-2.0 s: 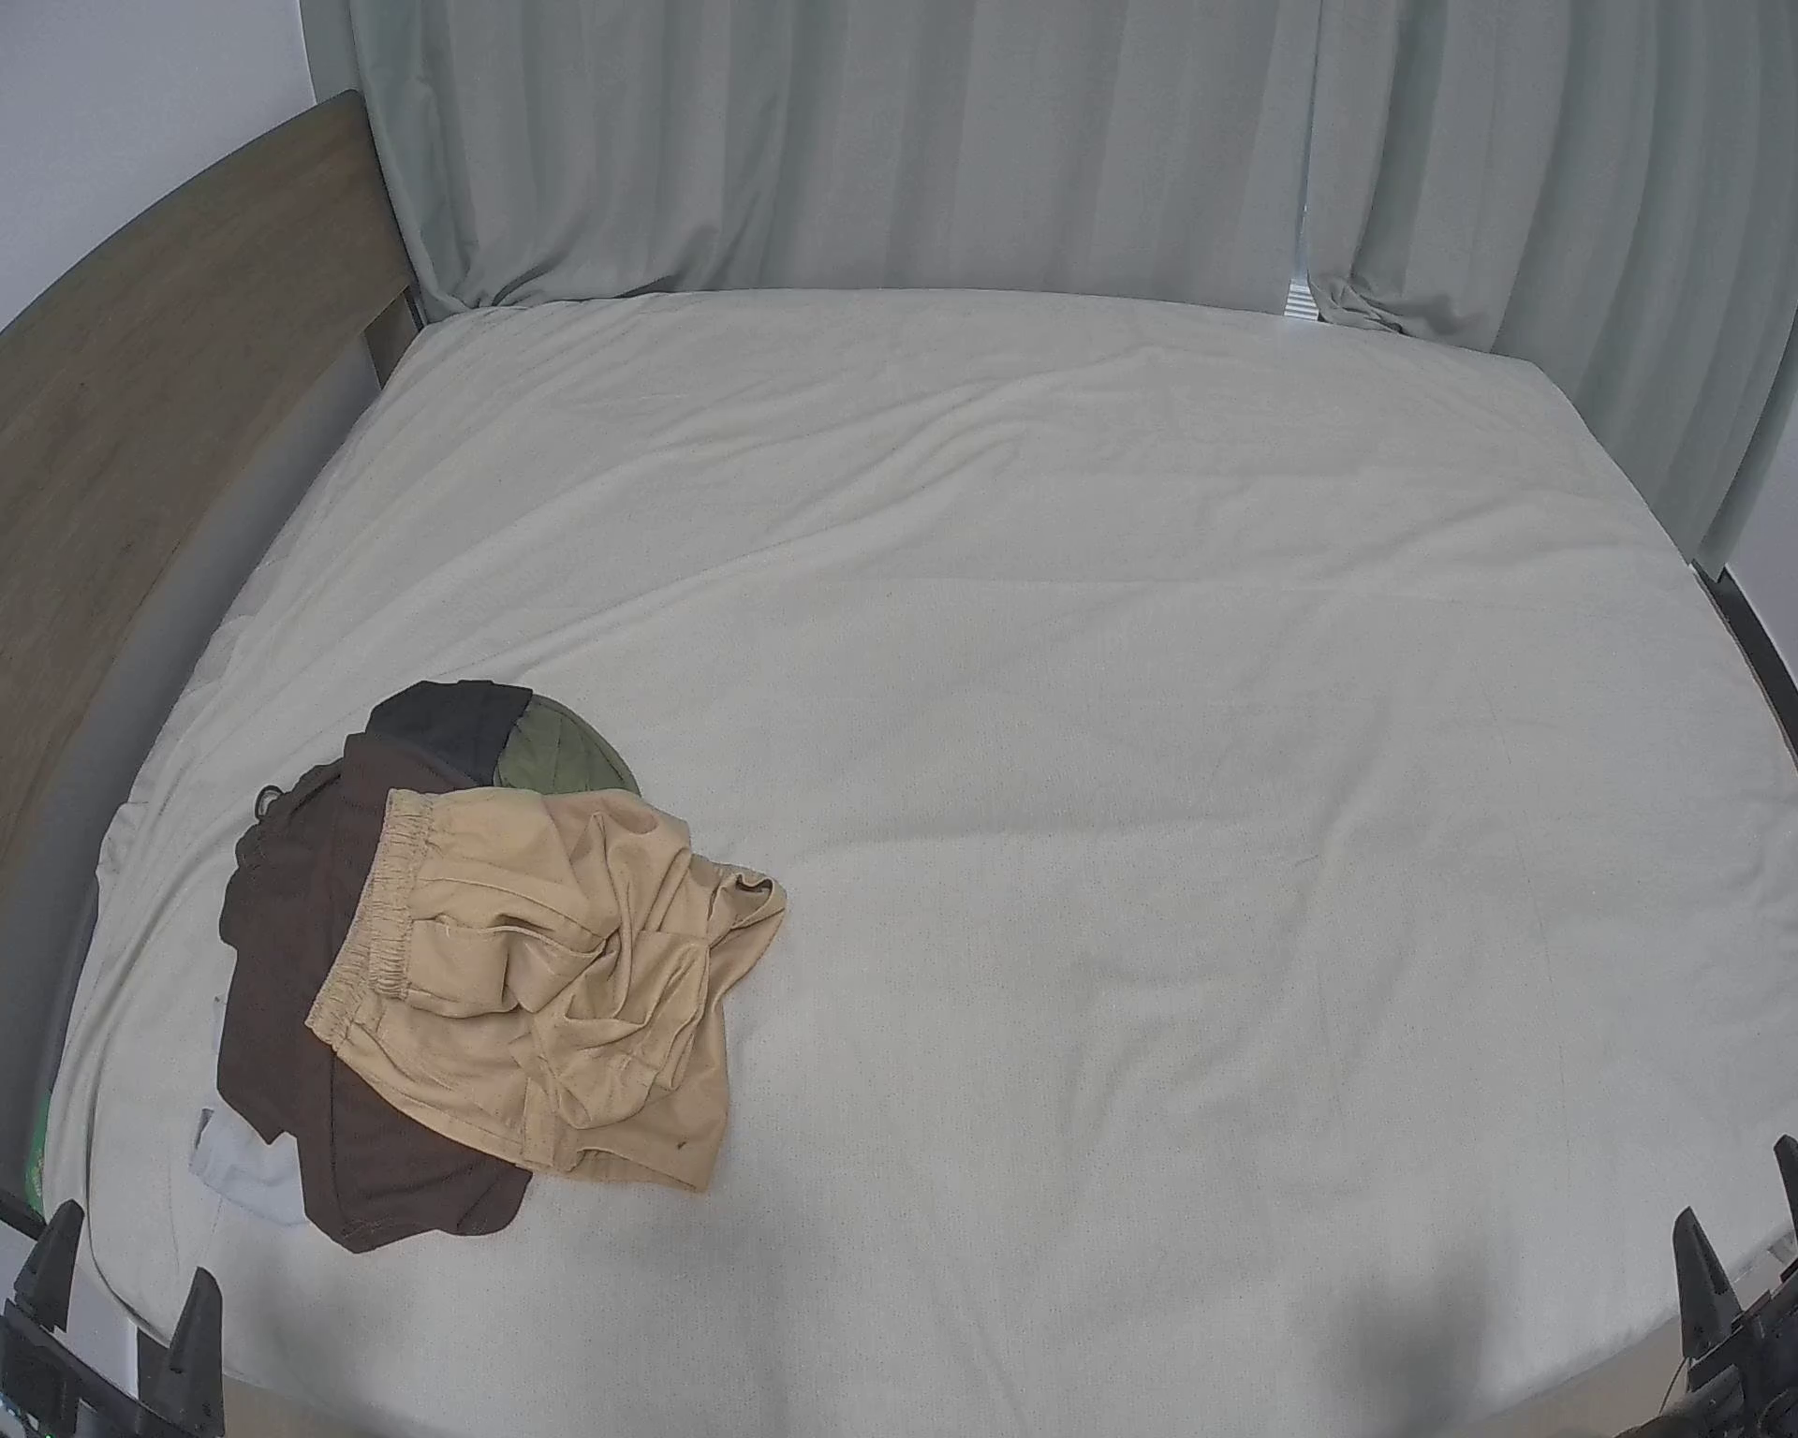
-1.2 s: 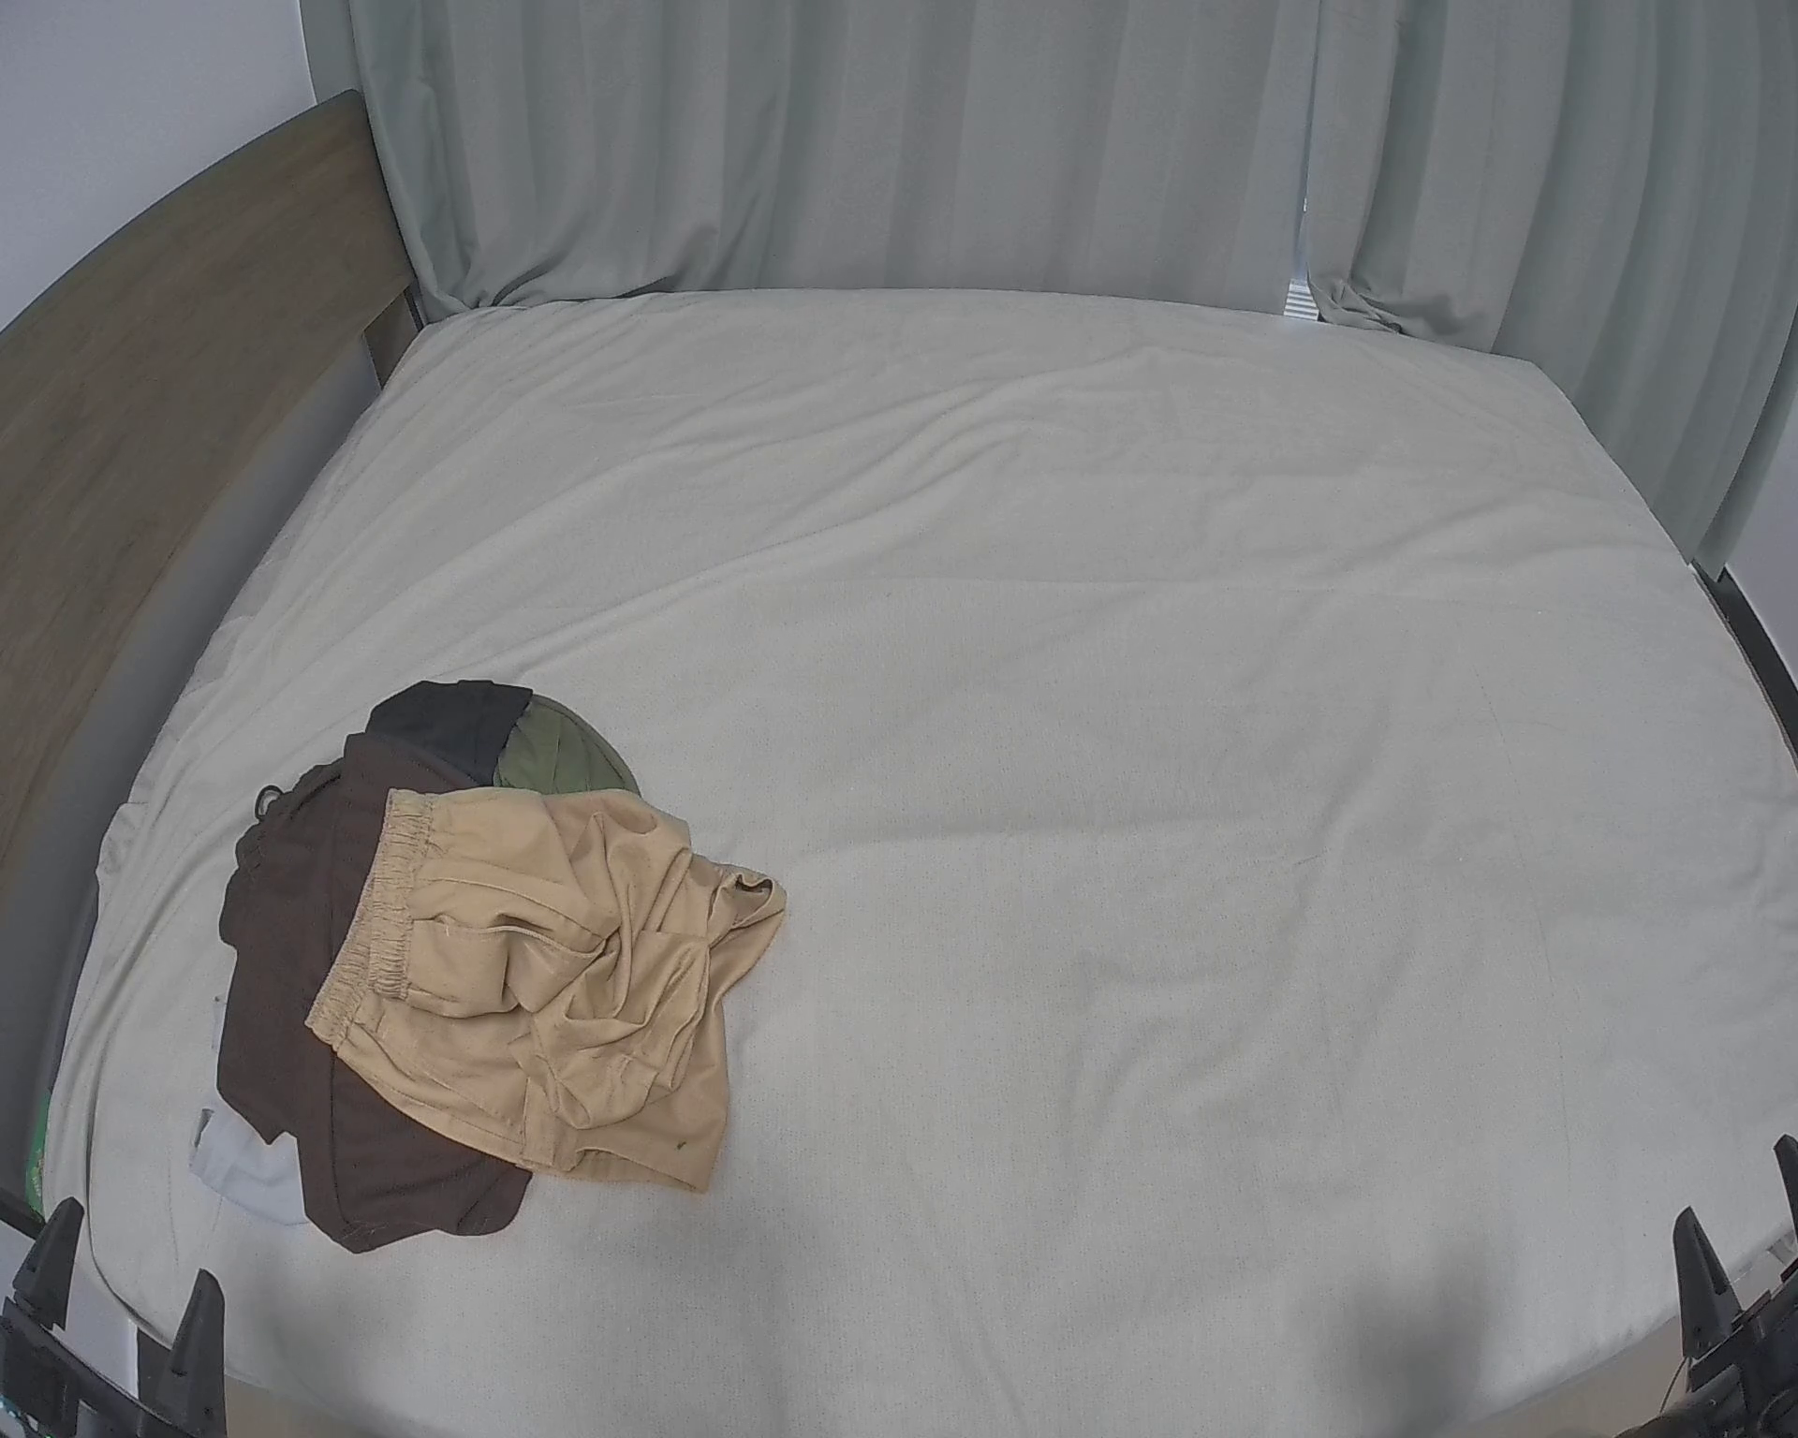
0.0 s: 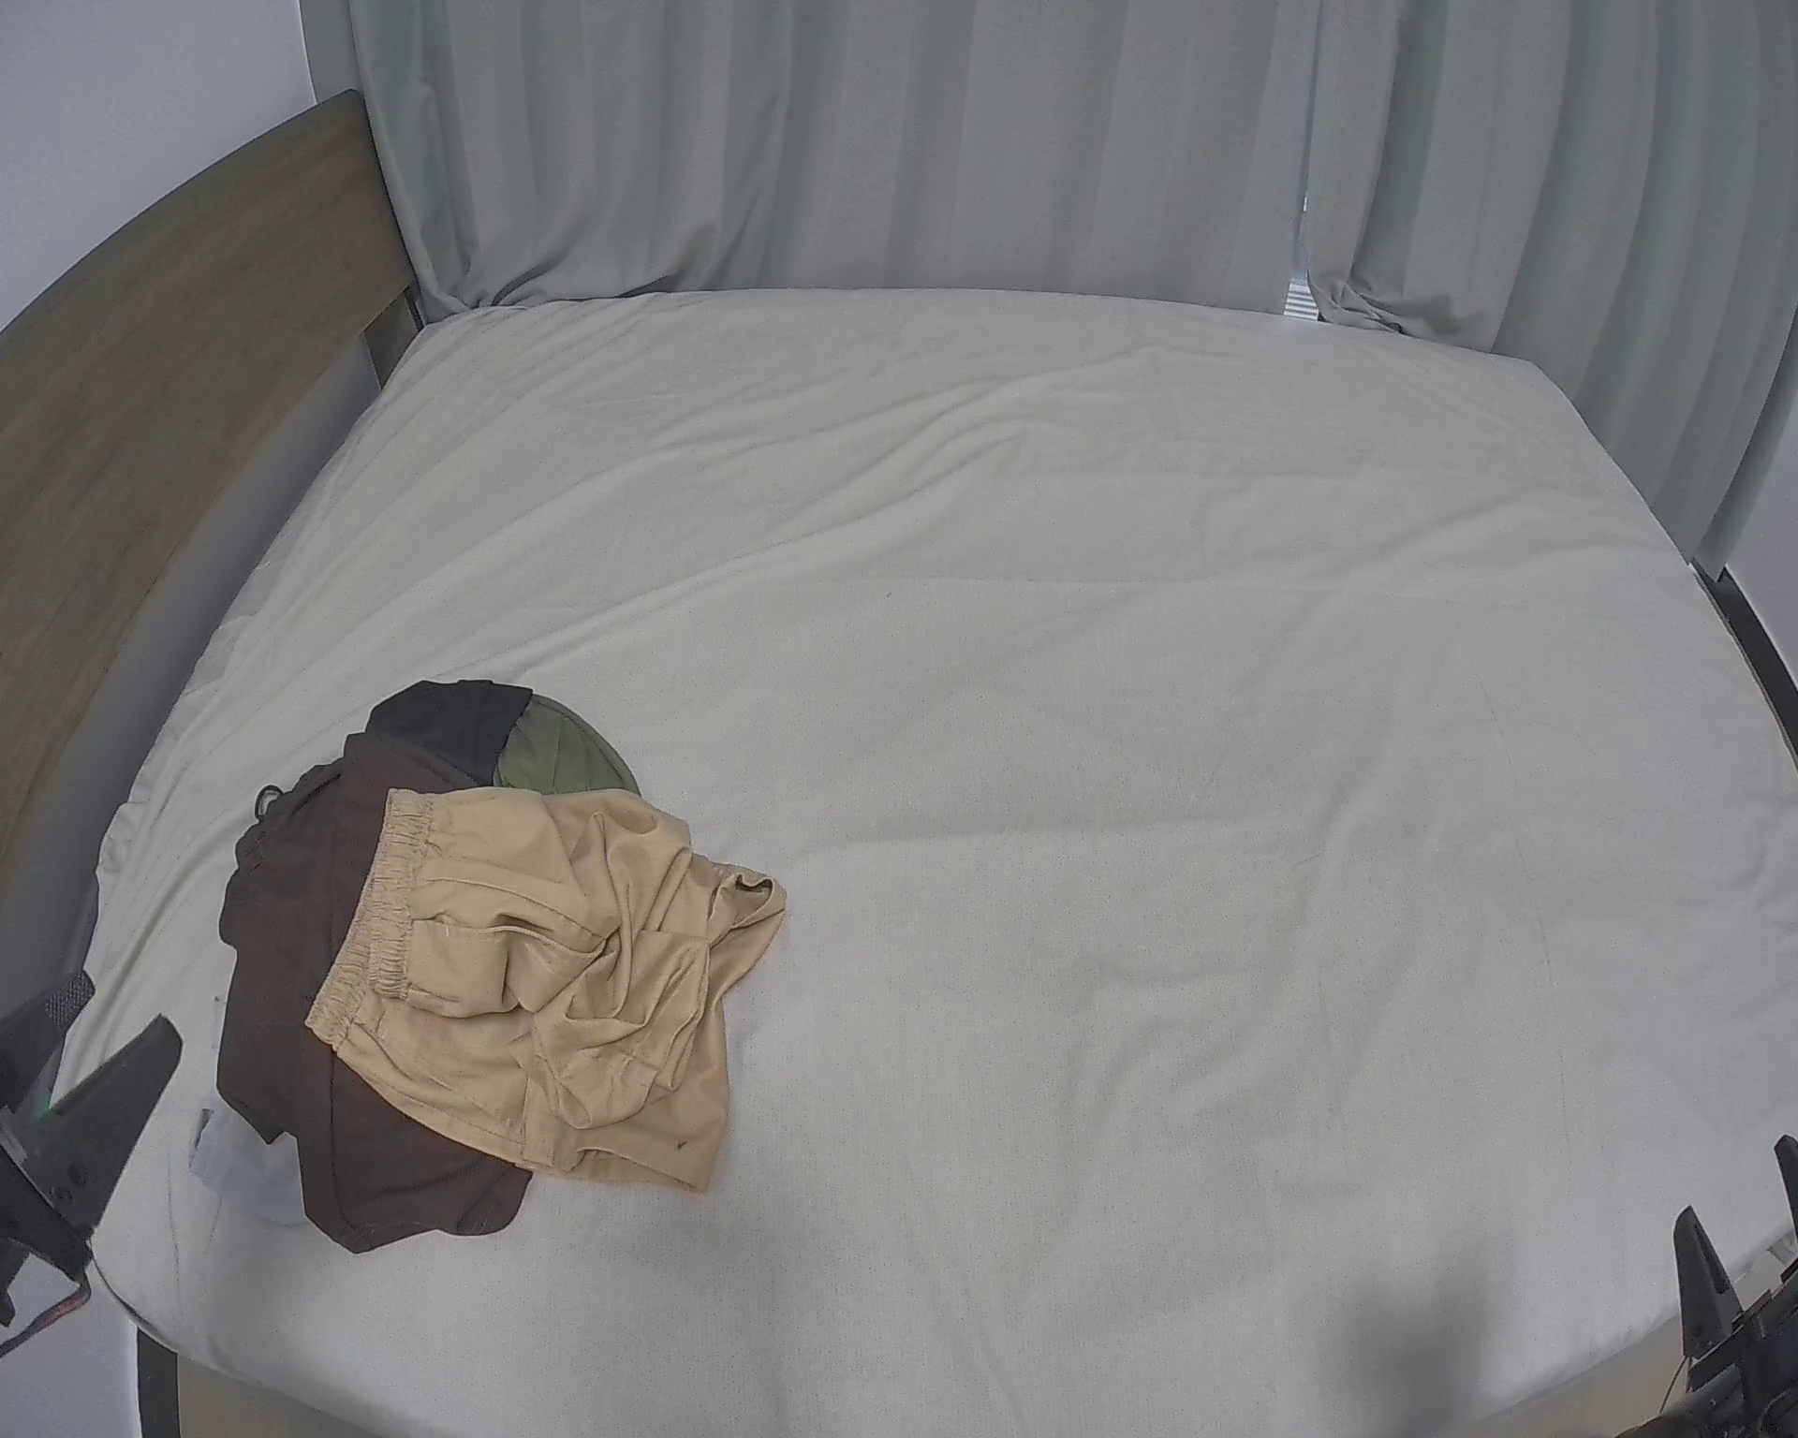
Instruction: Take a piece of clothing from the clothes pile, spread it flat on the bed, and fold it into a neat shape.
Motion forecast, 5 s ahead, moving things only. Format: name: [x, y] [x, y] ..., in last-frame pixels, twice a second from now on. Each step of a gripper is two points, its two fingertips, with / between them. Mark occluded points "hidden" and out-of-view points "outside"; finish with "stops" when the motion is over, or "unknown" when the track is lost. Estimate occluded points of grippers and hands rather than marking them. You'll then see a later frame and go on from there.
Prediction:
robot's left gripper: [84, 976]/[162, 1027] [170, 904]/[259, 926] [219, 885]/[303, 914] [267, 852]/[350, 863] [316, 862]/[395, 866] [327, 873]/[391, 877] [341, 877]/[403, 880] [384, 890]/[439, 892] [413, 903]/[459, 909] [440, 903]/[485, 913] [460, 906]/[498, 916]

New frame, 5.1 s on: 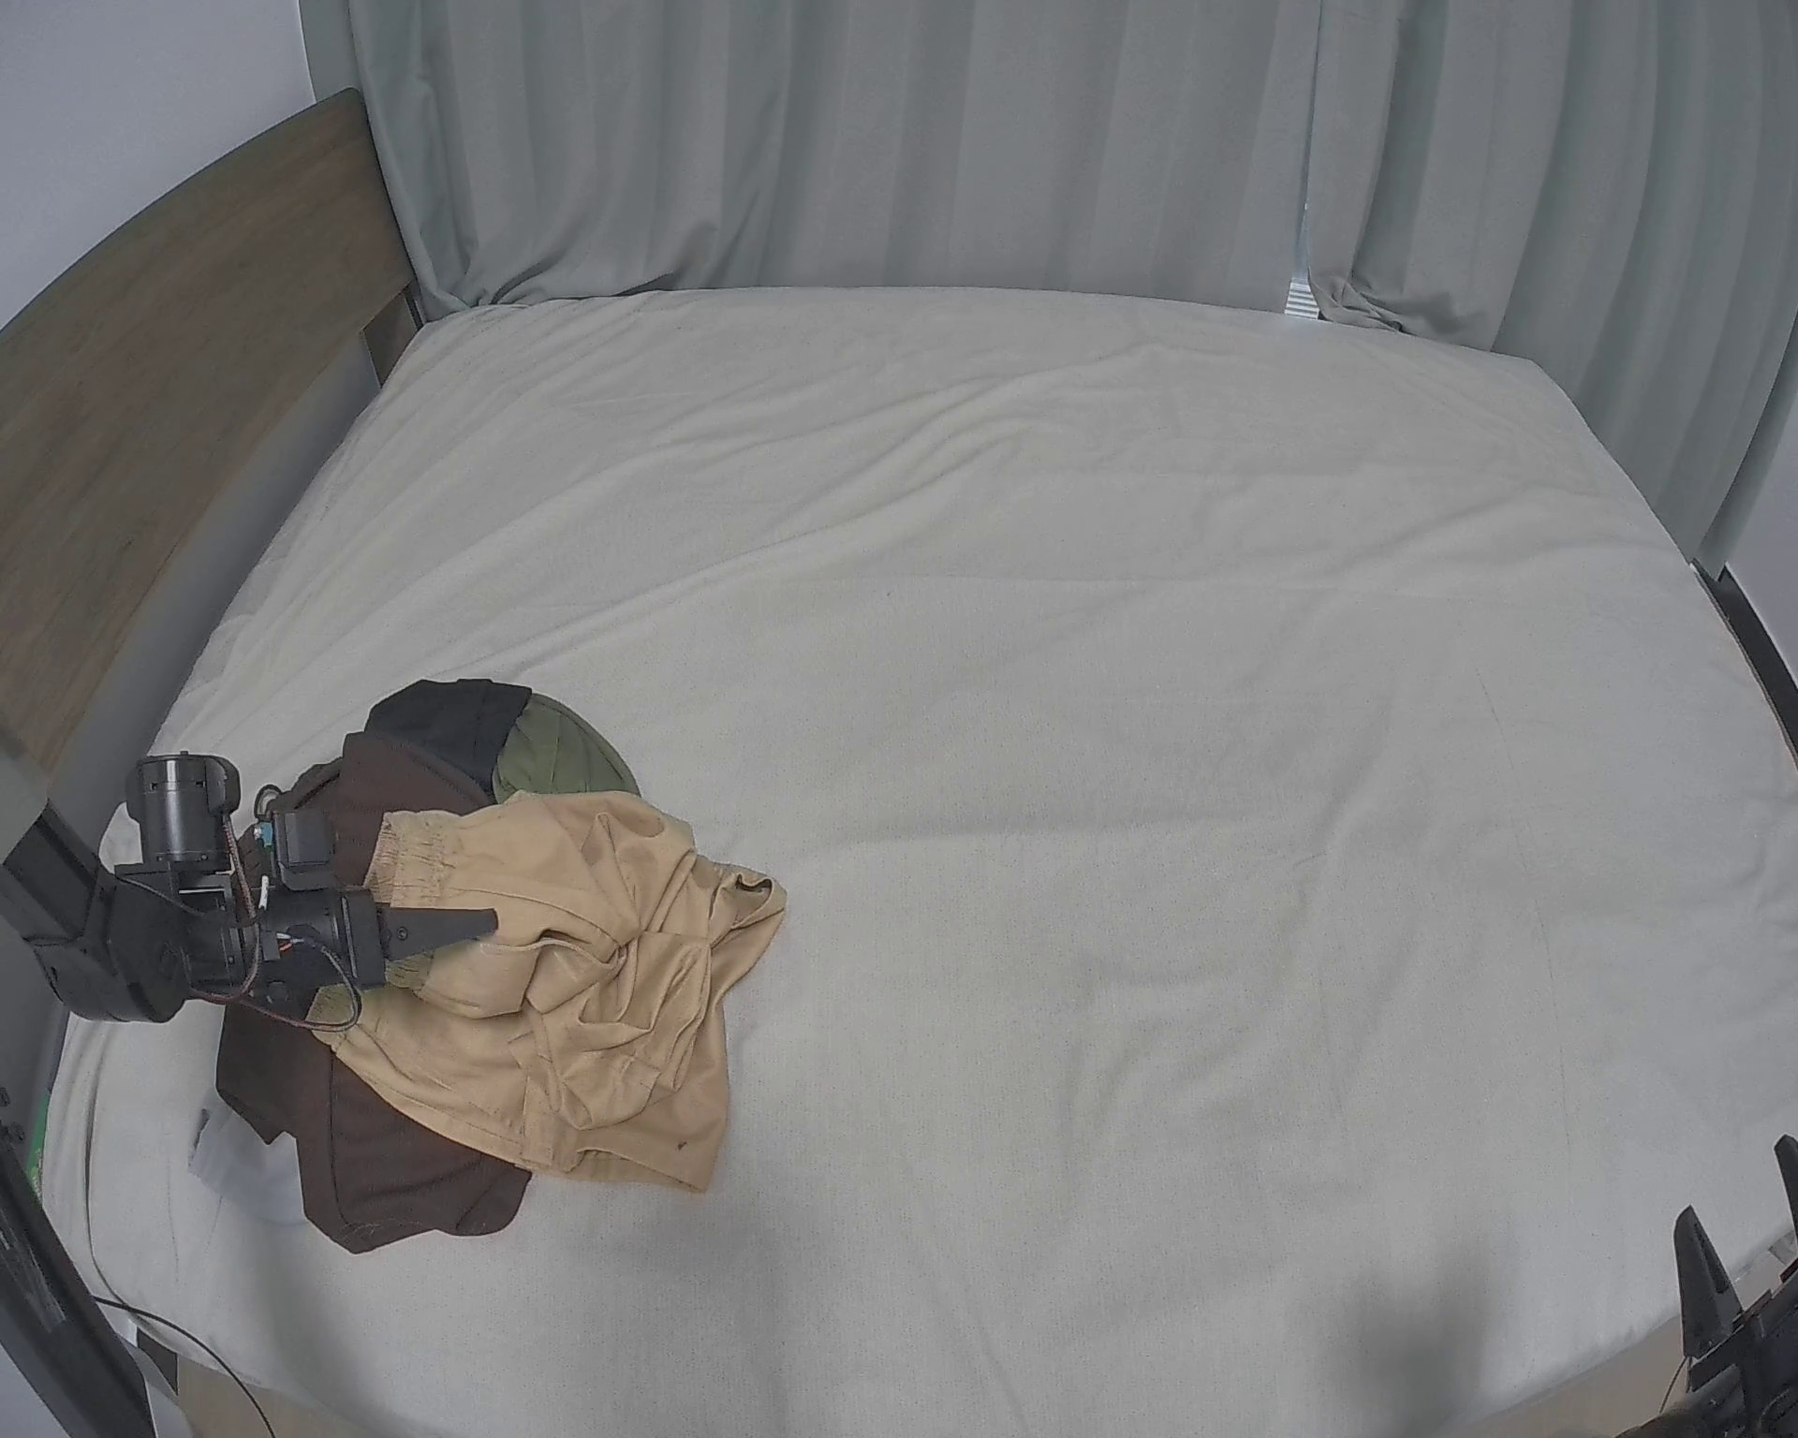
tan drawstring shorts: [556, 989] [559, 989] [562, 989] [566, 989] [570, 991] [575, 969] [643, 939] [704, 916] [825, 913] [891, 953] [965, 979]
robot's left gripper: [469, 910]/[490, 916] [475, 915]/[478, 916] [492, 930]/[495, 931] [508, 892]/[511, 893] [543, 862]/[546, 862] [557, 765]/[559, 760] [600, 643]/[601, 634] [649, 592]/[651, 582] [810, 544]/[812, 532] [1002, 596]/[1007, 584] [1194, 640]/[1201, 630]

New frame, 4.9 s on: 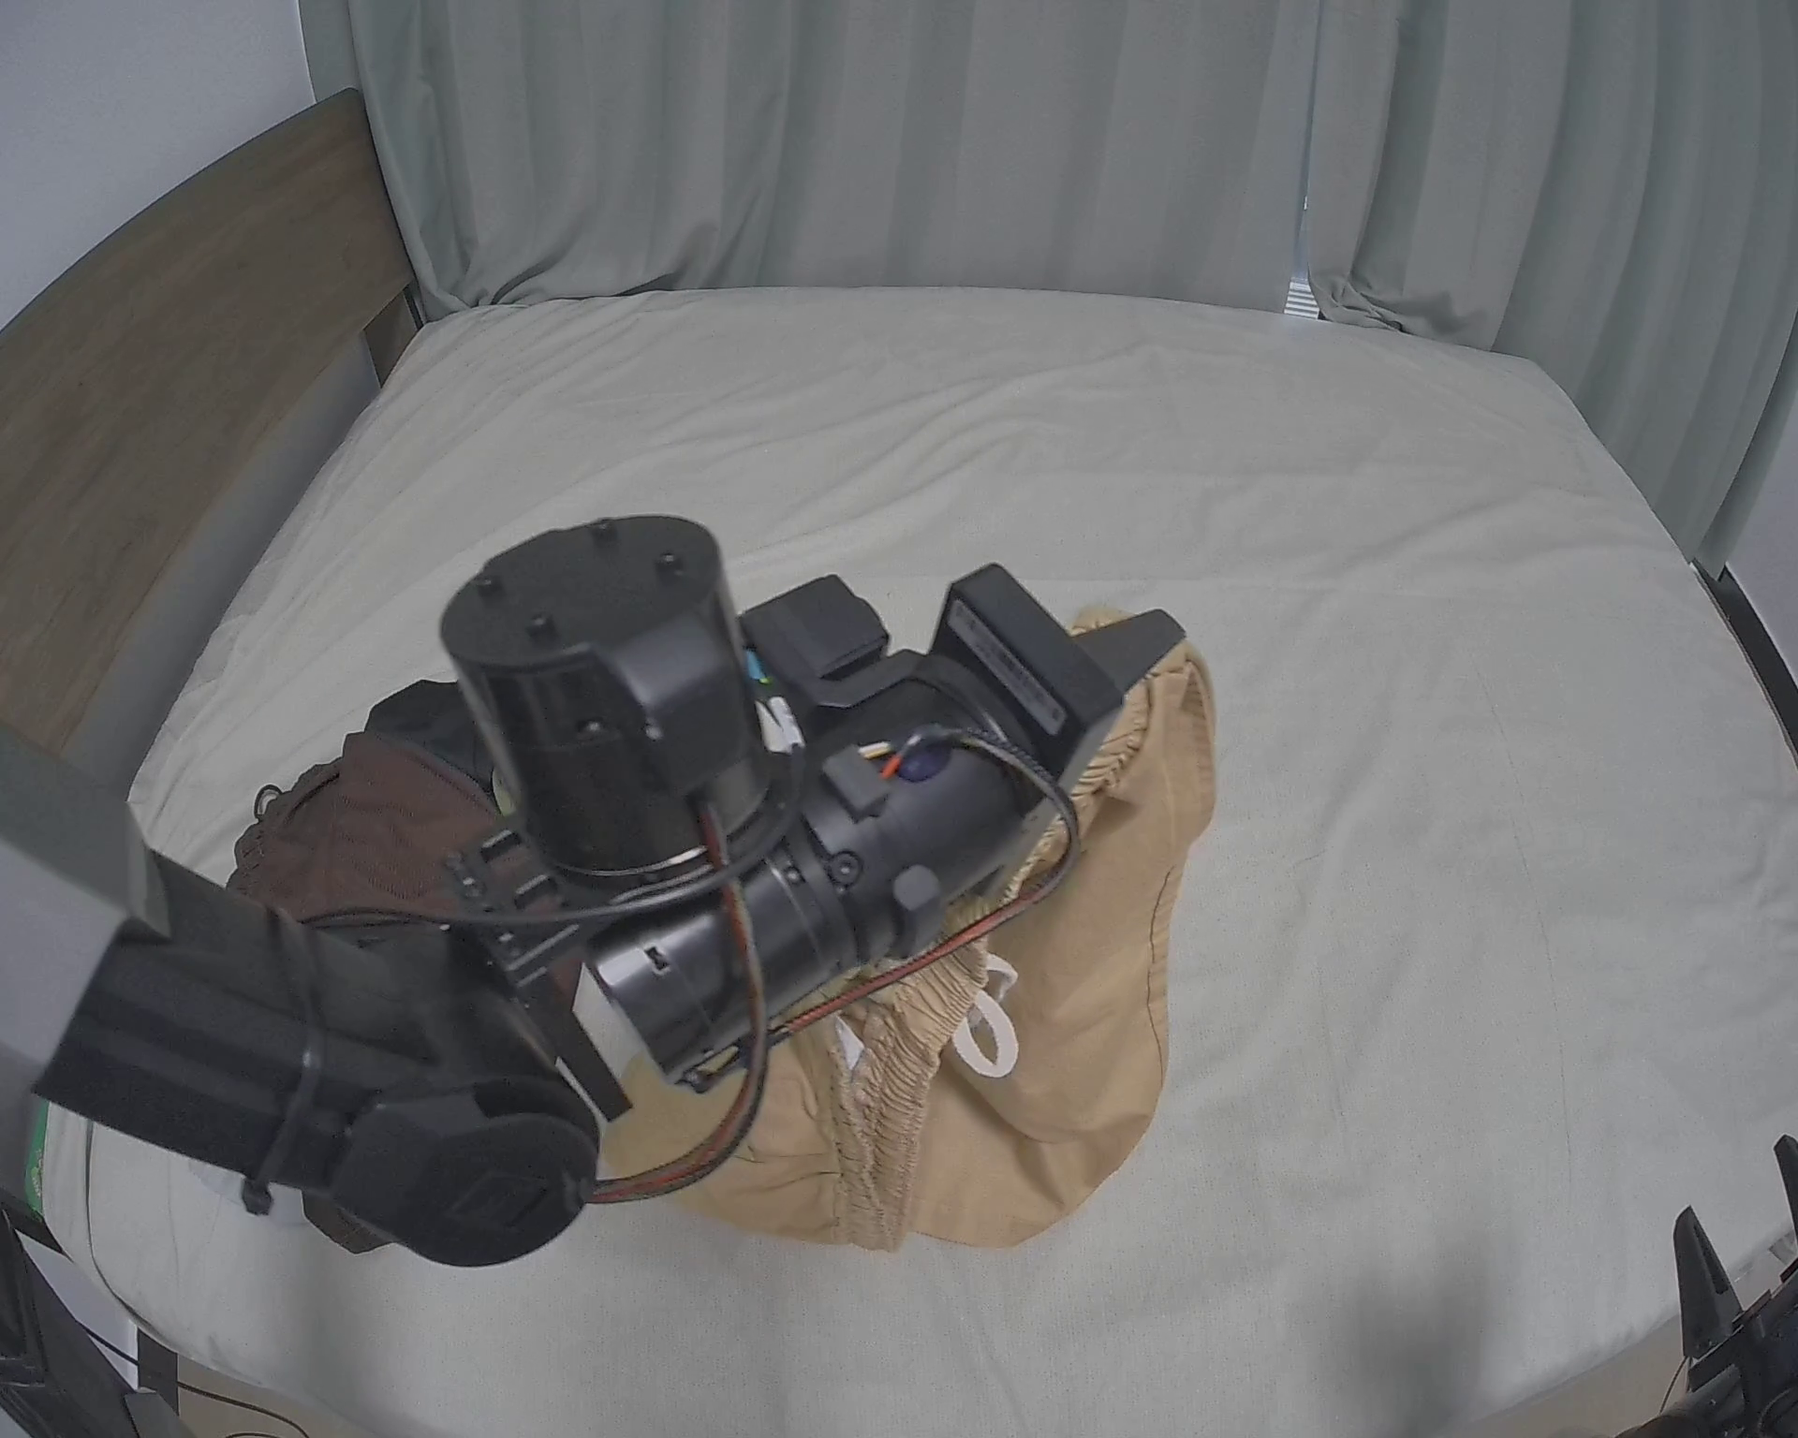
tan drawstring shorts: [950, 977] [1028, 986] [1159, 984] [1235, 969] [1198, 961] [1172, 986] [1141, 1003] [1107, 1031] [1066, 1037] [1025, 1044] [983, 1050]
robot's left gripper: [1163, 633]/[1170, 622] [1302, 650]/[1309, 641] [1466, 617]/[1474, 608] [1575, 432]/[1581, 419] [1349, 576]/[1355, 564] [1127, 742]/[1134, 735] [1001, 794]/[1007, 790] [916, 879]/[921, 879] [784, 876]/[789, 878] [694, 873]/[698, 876] [653, 924]/[656, 928]

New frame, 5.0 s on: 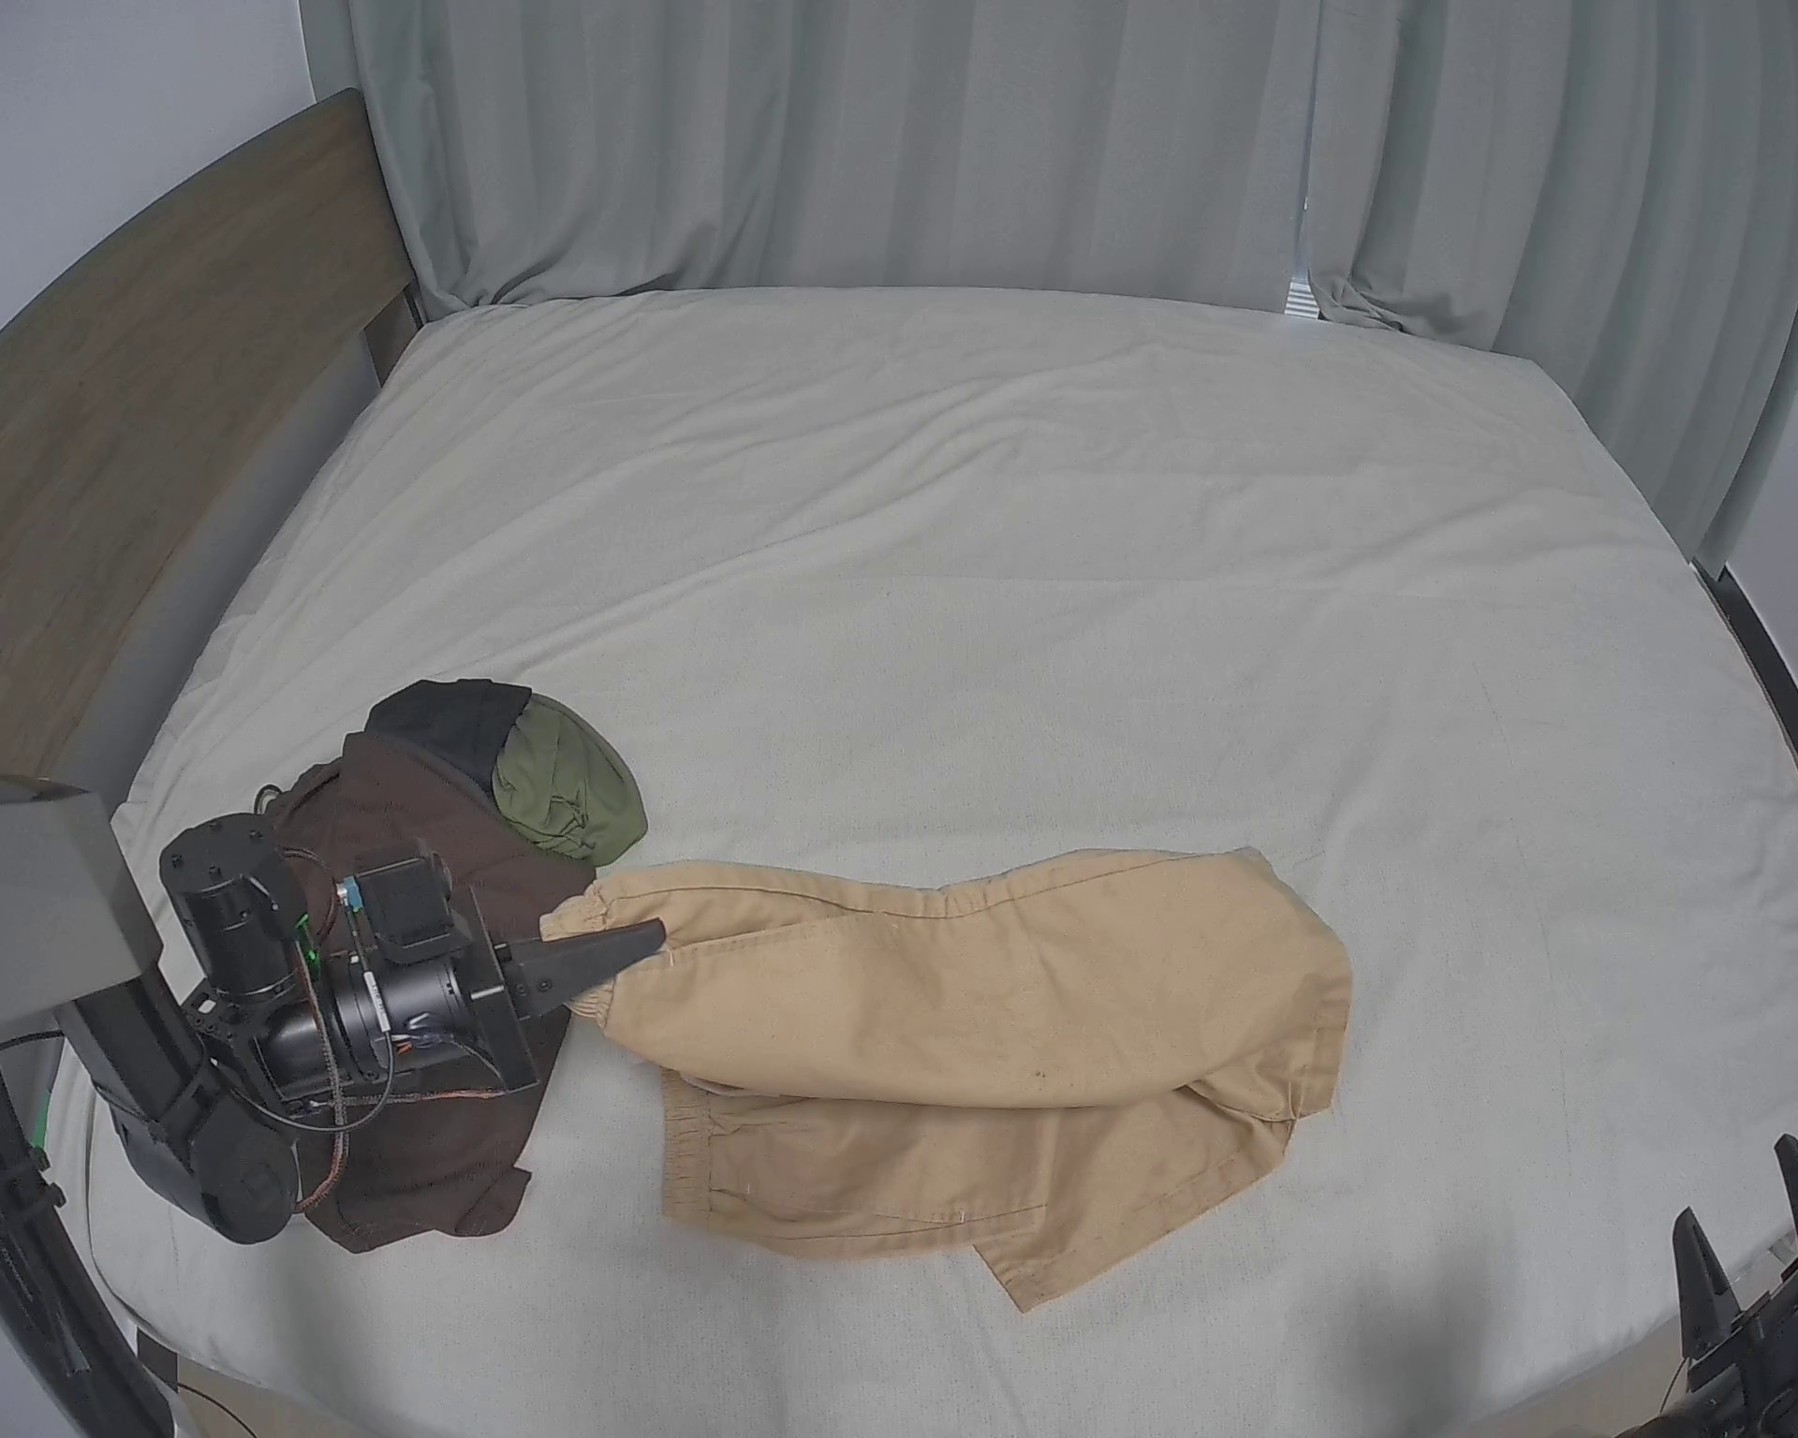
robot's right gripper: [1693, 1203]/[1785, 1135] [1691, 1205]/[1785, 1134] [1735, 1170]/outside [1749, 1072]/outside [1631, 995]/[1644, 892] [1584, 956]/[1598, 855] [1500, 904]/[1539, 834] [1361, 854]/[1426, 825] [1325, 903]/[1394, 893] [1295, 930]/[1364, 925] [1264, 955]/[1331, 953]

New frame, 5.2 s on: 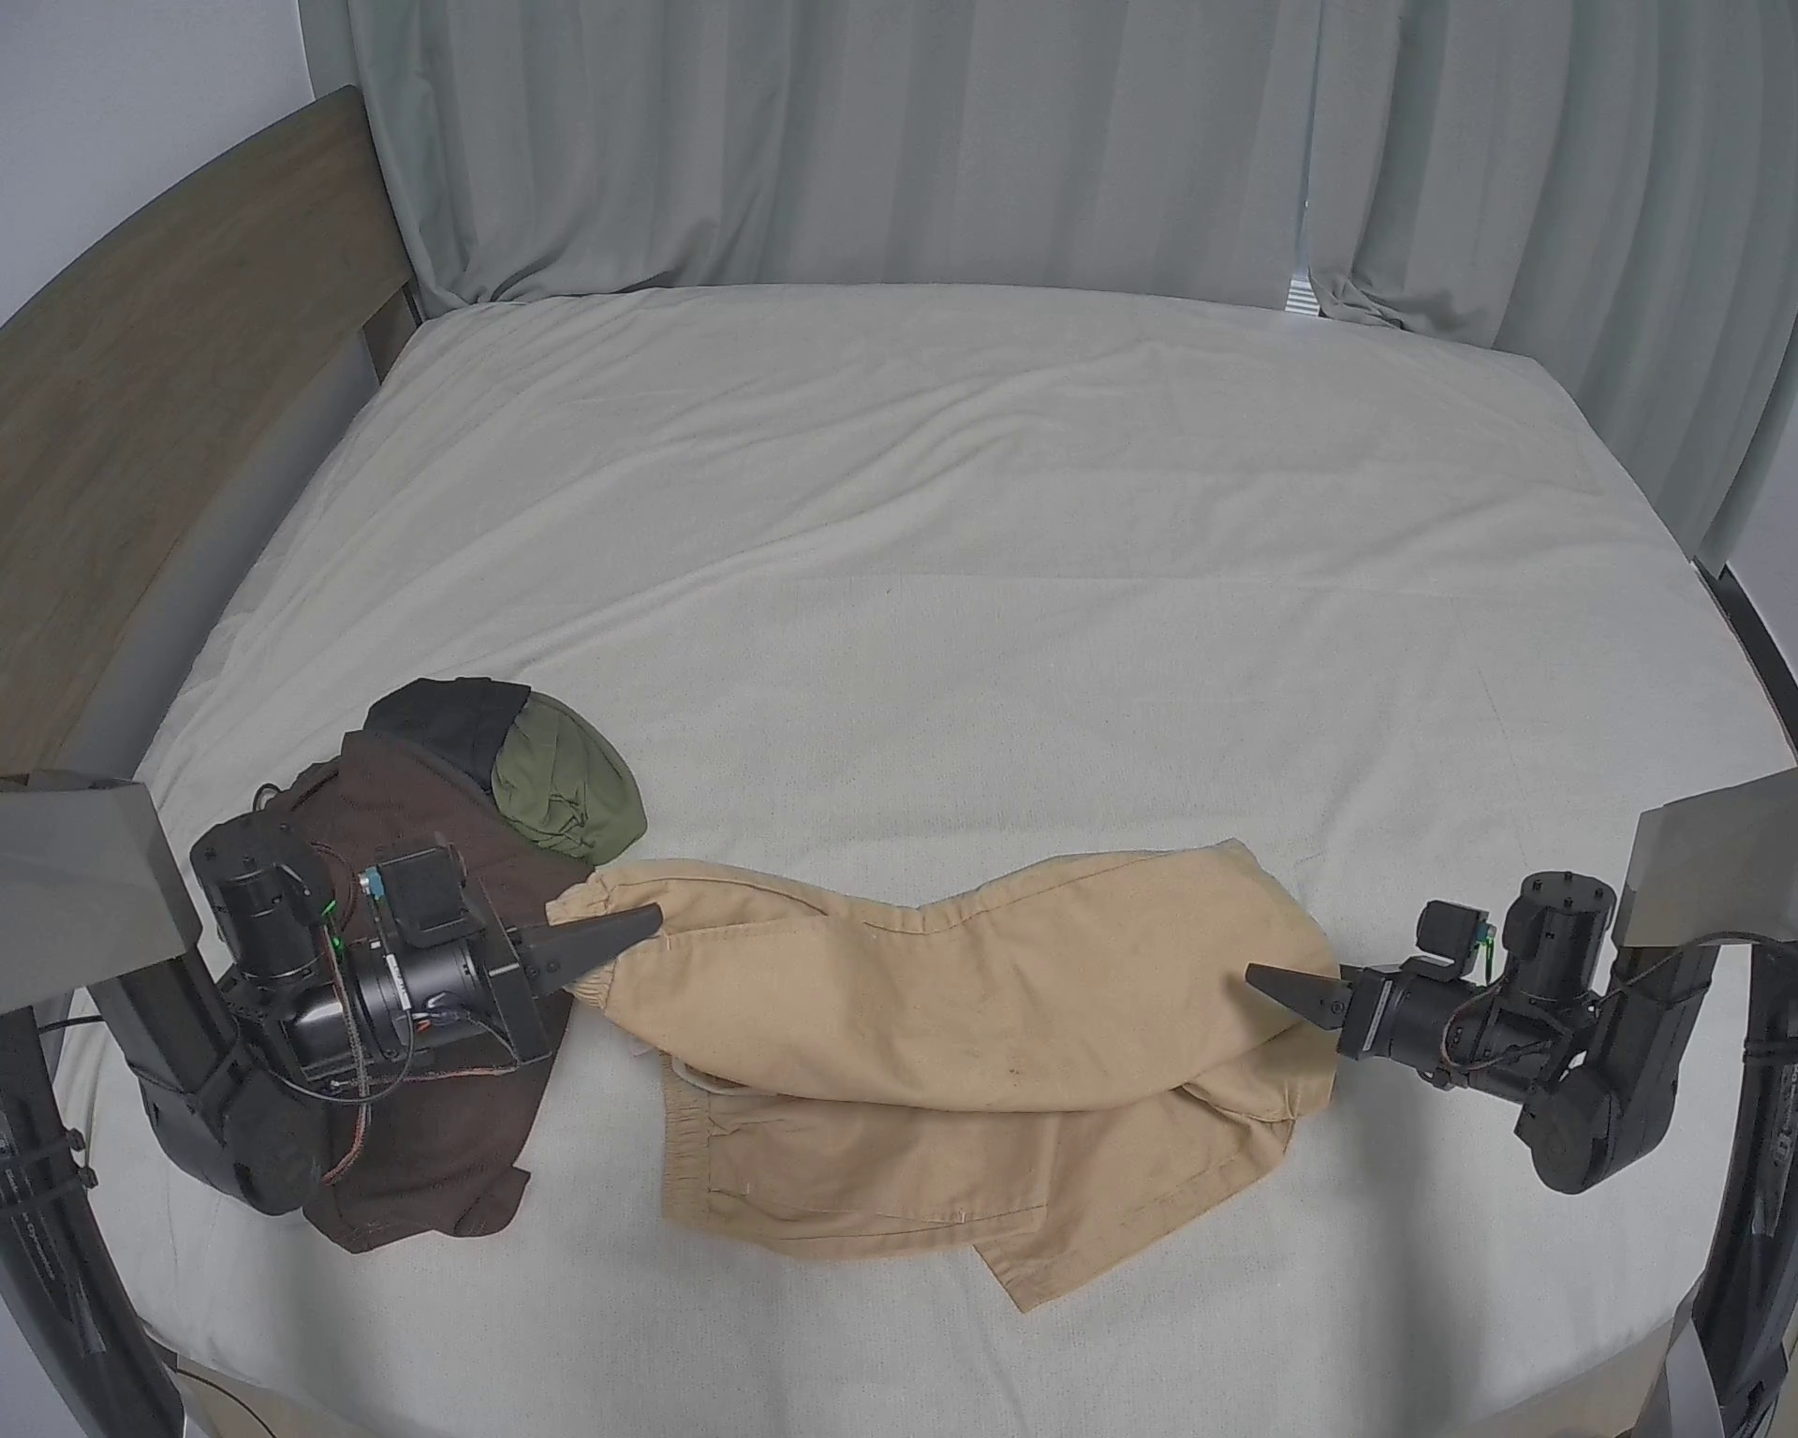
tan drawstring shorts: [980, 1050] [957, 1048] [943, 1054] [937, 1063] stops
robot's left gripper: [650, 908]/[654, 913] [636, 873]/[640, 877] [619, 866]/[623, 869] [619, 876]/[623, 880] stops
robot's right gripper: [1254, 964]/[1314, 961] [1256, 1021]/[1259, 1020] [1239, 1183]/[1241, 1181] [1215, 1266]/[1217, 1263] [1191, 1293]/[1225, 1239] [1185, 1156]/[1240, 1110] [1172, 1108]/[1235, 1077] [1158, 1090]/[1218, 1070] [1177, 1048]/[1229, 1039] [1166, 1065]/[1210, 1053] [1214, 1034]/[1217, 1034]

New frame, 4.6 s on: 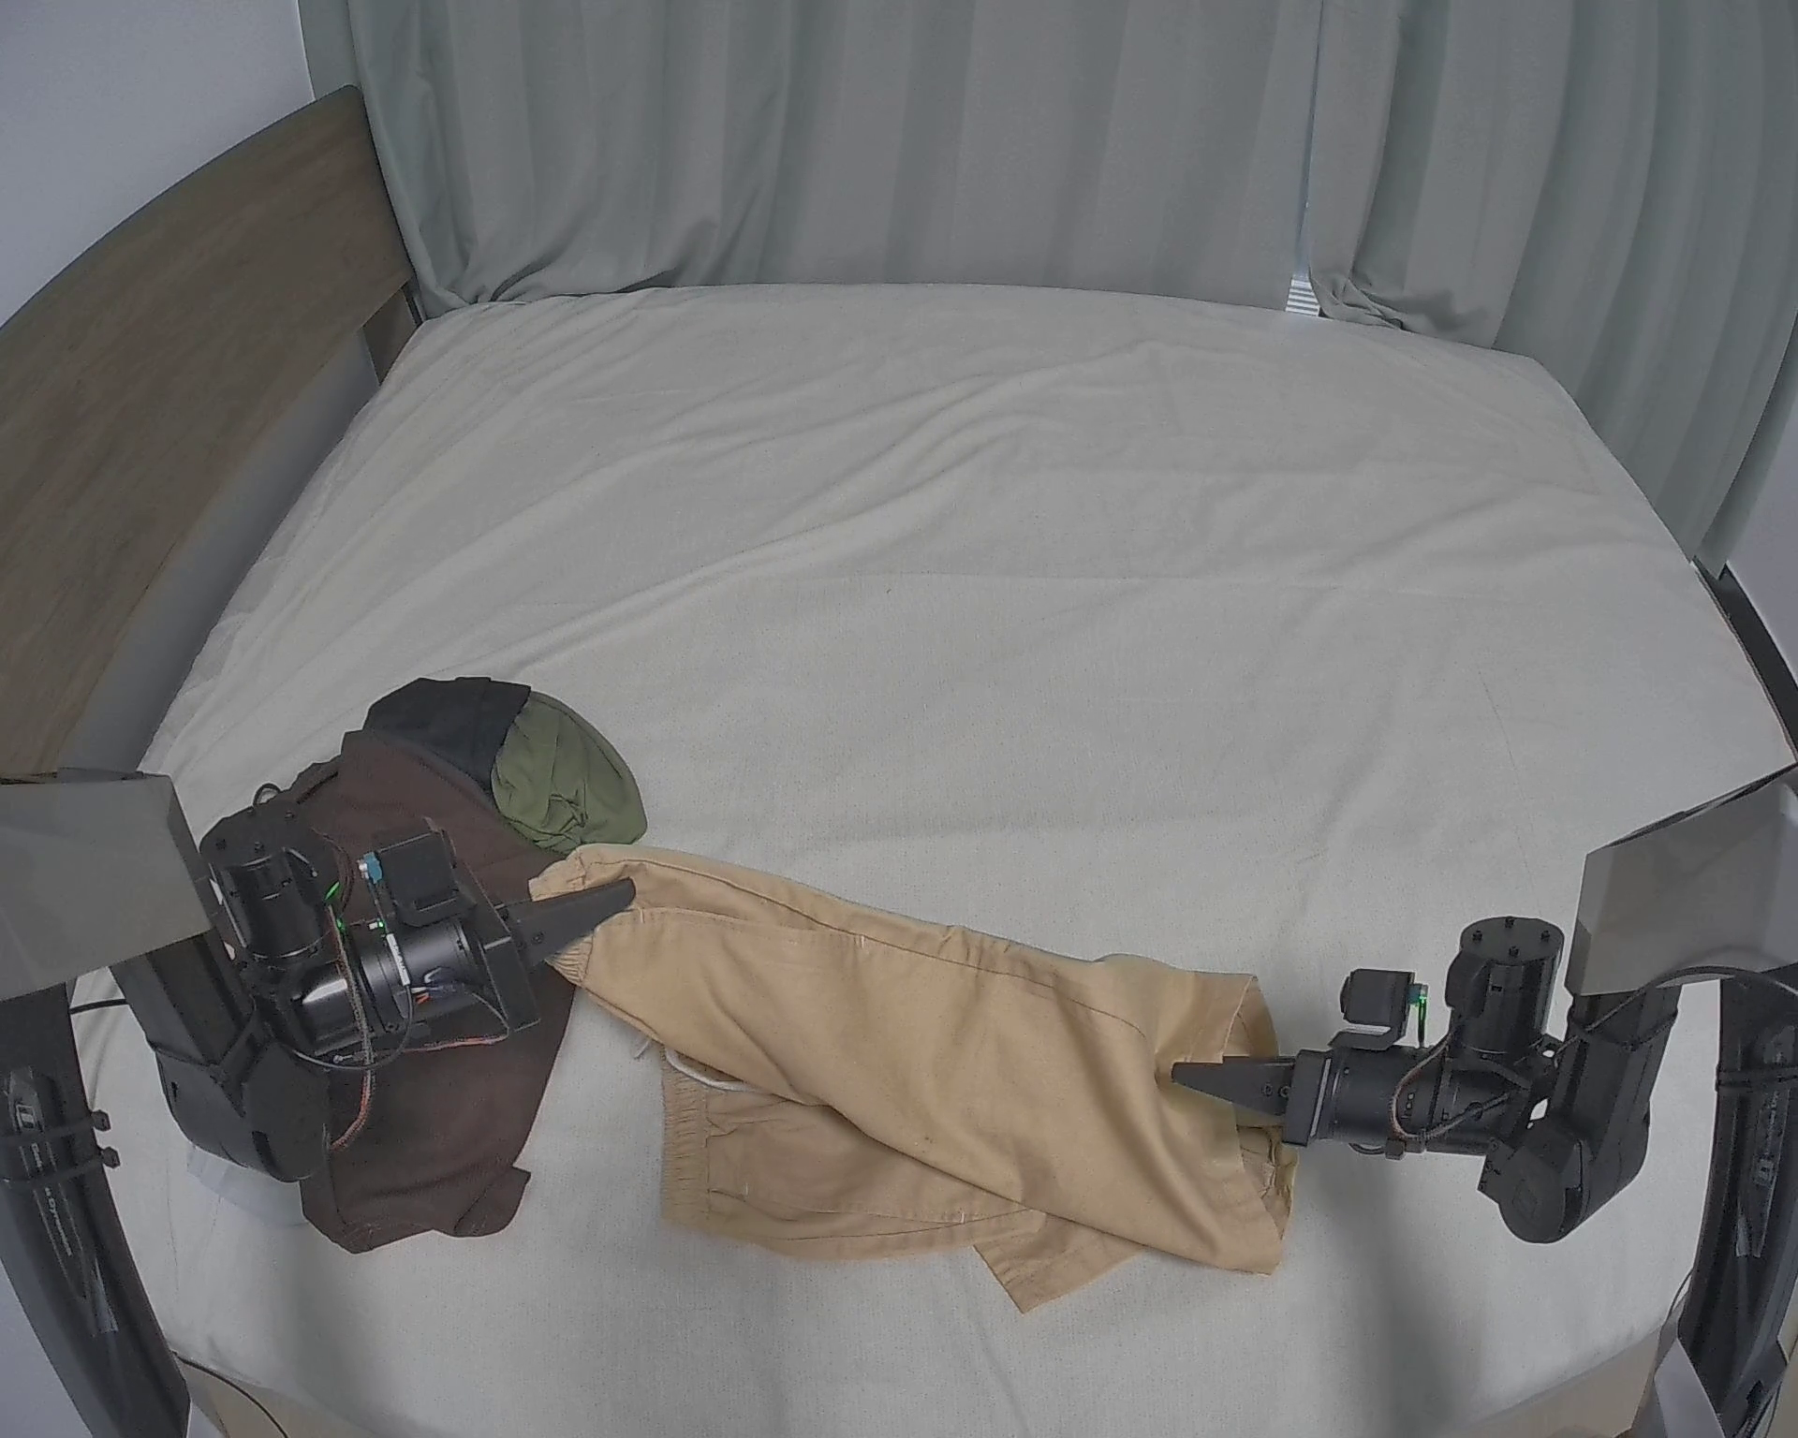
tan drawstring shorts: [933, 1073] [936, 1071] [941, 1067] [938, 1070] [938, 1069] [938, 1068] [938, 1065] [938, 1063] [935, 1046] [929, 1020] [924, 993]
robot's left gripper: [621, 881]/[625, 885] [622, 882]/[626, 886] [620, 880]/[624, 884] [621, 881]/[625, 885] [621, 879]/[625, 883] [621, 881]/[624, 885] [622, 882]/[626, 886] [622, 879]/[625, 883] [617, 860]/[621, 864] [592, 787]/[595, 790] [566, 736]/[569, 739]
robot's right gripper: [1176, 1063]/[1201, 1057] [1226, 1022]/[1228, 1021] [1293, 1016]/[1294, 1015] [1270, 1037]/[1279, 1021] [1187, 1084]/[1222, 1047] [1180, 1027]/[1221, 998] [1193, 994]/[1213, 983] [1204, 980]/[1206, 979] [1216, 947]/[1218, 945] [1232, 909]/[1234, 907] [1255, 869]/[1257, 867]

